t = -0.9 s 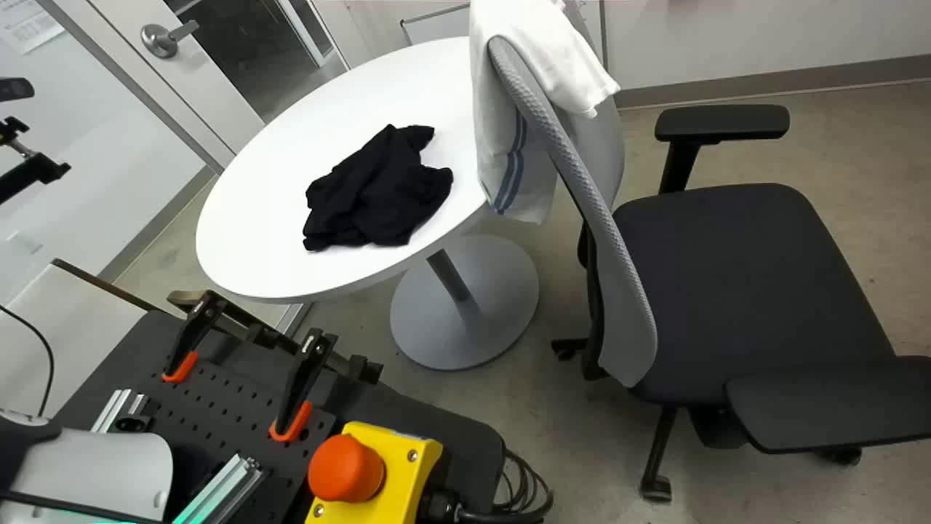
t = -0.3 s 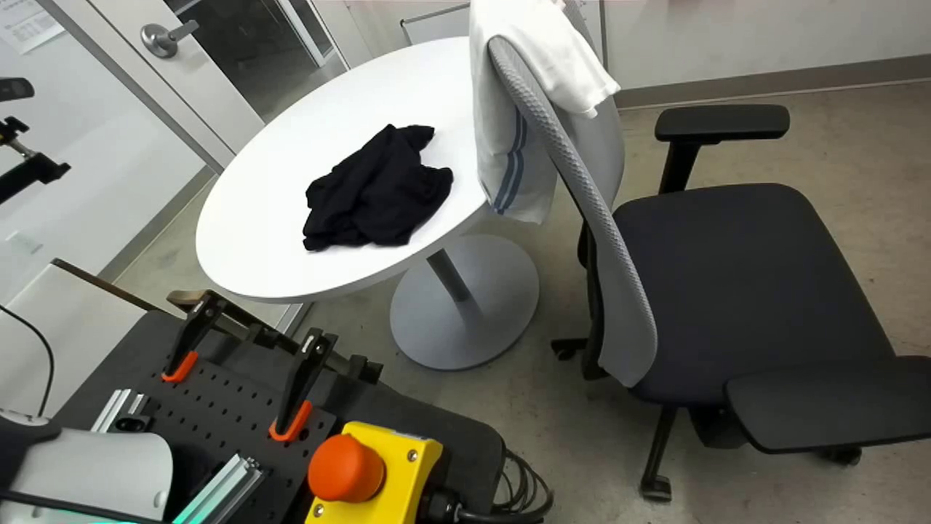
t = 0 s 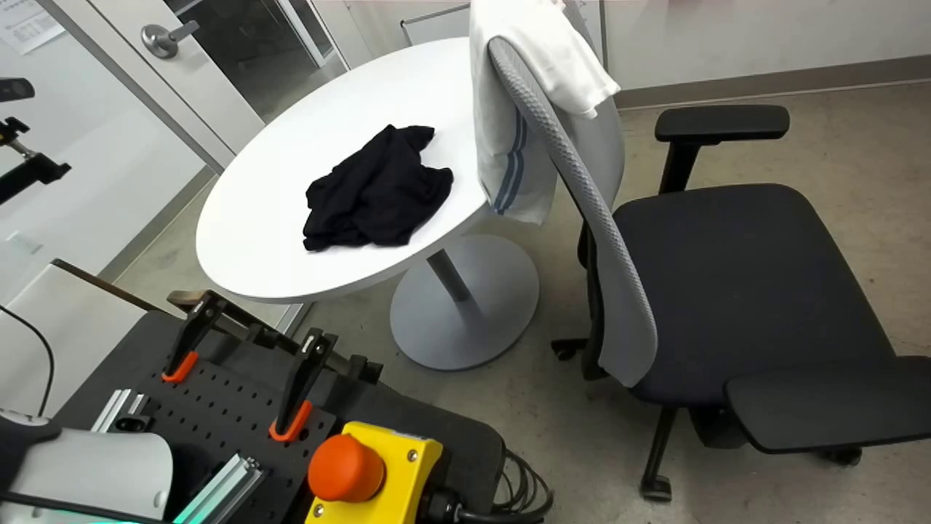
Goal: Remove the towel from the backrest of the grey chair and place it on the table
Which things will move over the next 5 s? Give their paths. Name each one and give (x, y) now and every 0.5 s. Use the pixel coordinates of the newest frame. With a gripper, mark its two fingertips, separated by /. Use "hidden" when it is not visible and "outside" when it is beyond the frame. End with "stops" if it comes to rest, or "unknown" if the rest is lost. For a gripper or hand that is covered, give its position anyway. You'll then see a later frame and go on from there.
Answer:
robot gripper: outside outside outside outside outside outside outside (473, 36)/(503, 17) (467, 23)/(491, 9) (454, 3)/(463, 0) outside

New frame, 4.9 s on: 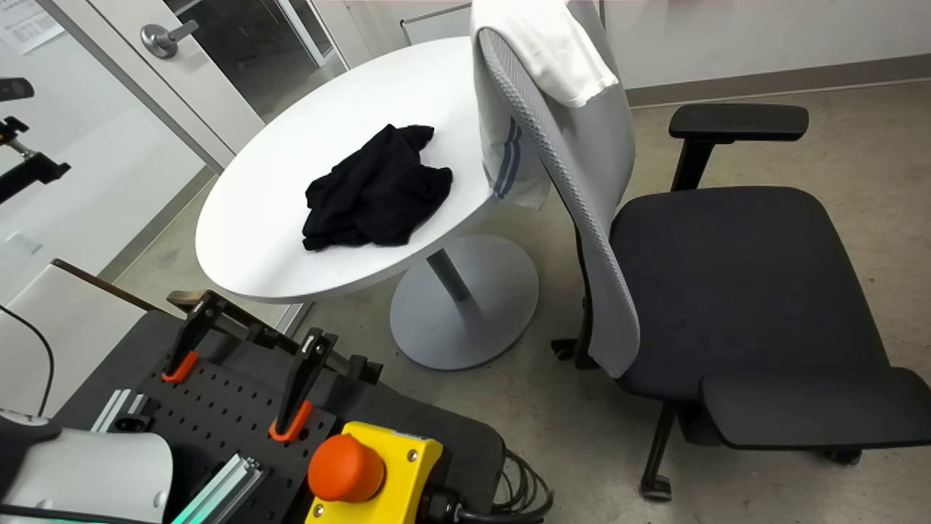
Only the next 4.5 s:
white towel with blue stripes: (534, 86) (534, 86) (534, 86) (534, 86) (535, 86) (536, 85) (513, 81) (415, 63) (262, 44) (192, 82)

